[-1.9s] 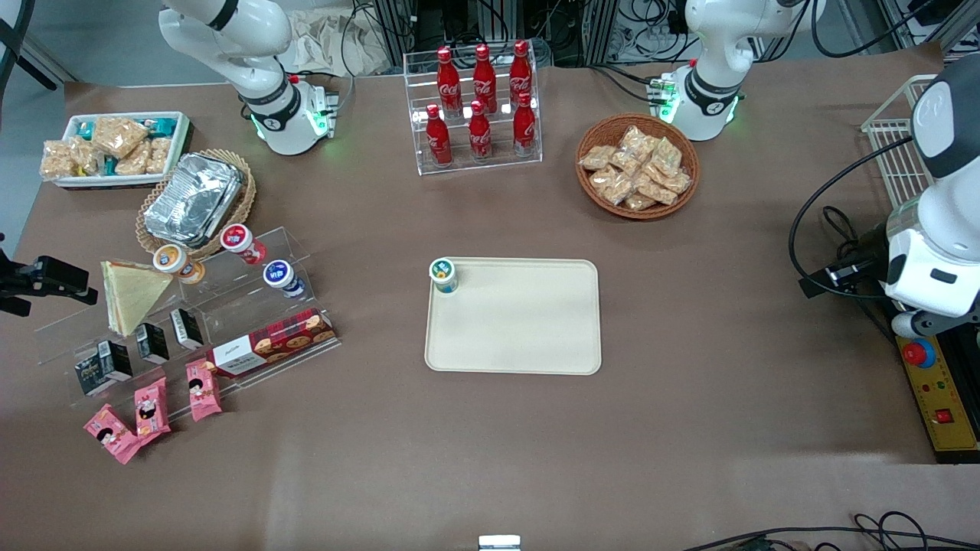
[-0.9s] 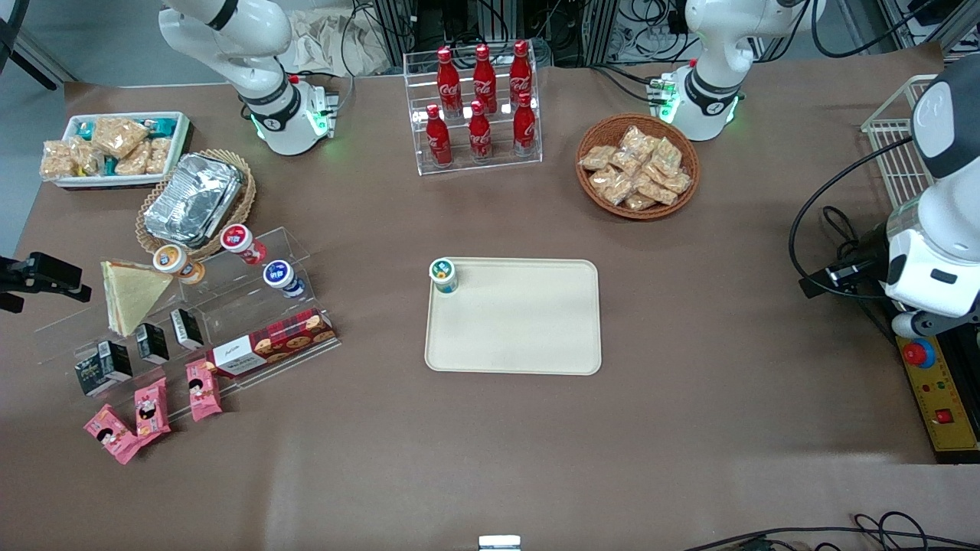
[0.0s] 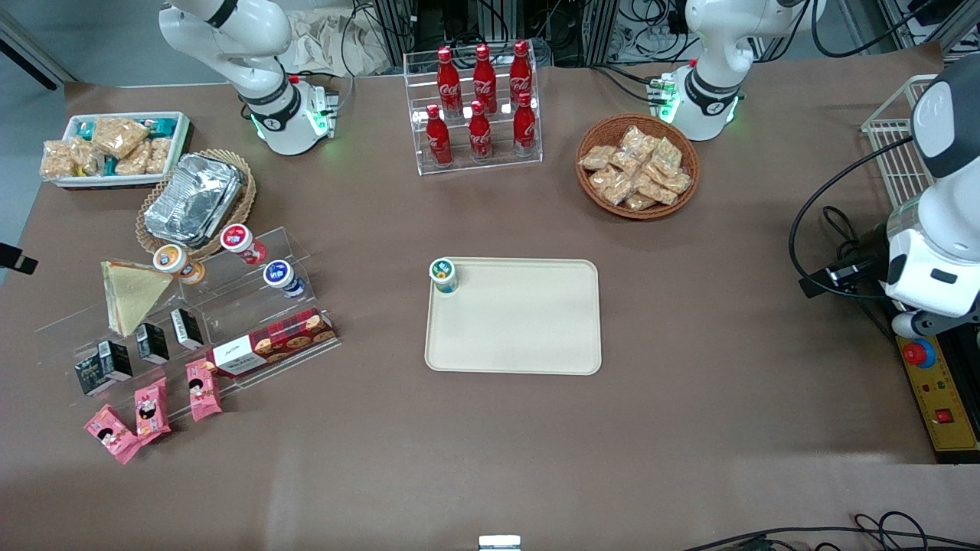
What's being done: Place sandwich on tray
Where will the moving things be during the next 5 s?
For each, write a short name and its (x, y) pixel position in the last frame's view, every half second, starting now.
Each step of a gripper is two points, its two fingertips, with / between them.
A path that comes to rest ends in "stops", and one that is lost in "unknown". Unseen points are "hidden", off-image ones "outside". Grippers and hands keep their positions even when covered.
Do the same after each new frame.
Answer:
wrapped triangular sandwich: (132, 292) (132, 292) (132, 292) (132, 292) (132, 292) (132, 292) (132, 292) (132, 293) (128, 295) (100, 297) (130, 302)
gripper: outside/(35, 268) outside/(29, 271) (39, 249)/(72, 270) (70, 263)/(101, 283) (93, 268)/(123, 288) (106, 273)/(135, 292) (113, 277)/(141, 294) (121, 283)/(137, 291) (117, 284)/(130, 291) (86, 284)/(102, 290) (115, 287)/(137, 286)

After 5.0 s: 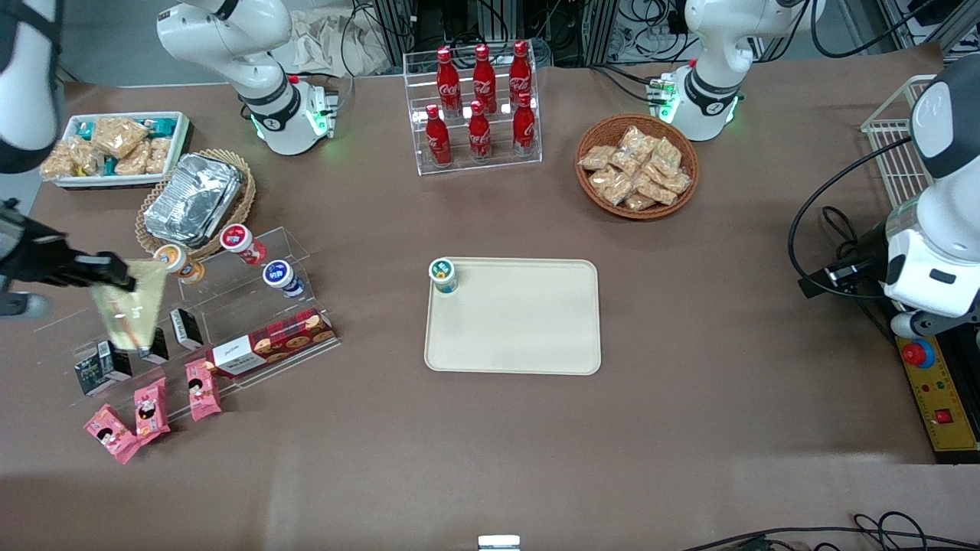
wrapped triangular sandwich: (130, 302) (243, 298) (346, 297) (442, 312) (490, 323) (500, 323) (503, 334) (501, 339) (497, 344) stops
gripper: (115, 287)/(137, 286) (220, 284)/(243, 274) (316, 283)/(335, 267) (413, 304)/(425, 286) (472, 323)/(478, 305) (484, 323)/(489, 305) (492, 338)/(495, 320) (490, 343)/(492, 326) (488, 348)/(489, 328) (487, 356)/(491, 320) (490, 350)/(498, 312)

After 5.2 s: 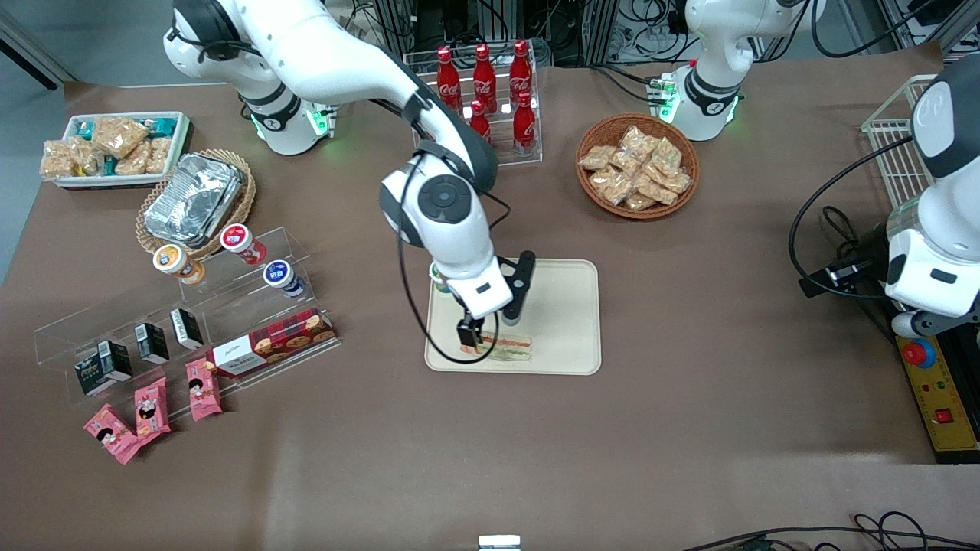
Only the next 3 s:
gripper: (479, 341)/(492, 301) (413, 344)/(442, 303) (324, 324)/(364, 286) (180, 318)/(231, 288) (76, 308)/(134, 287) (64, 289)/(121, 271) (58, 286)/(116, 272)

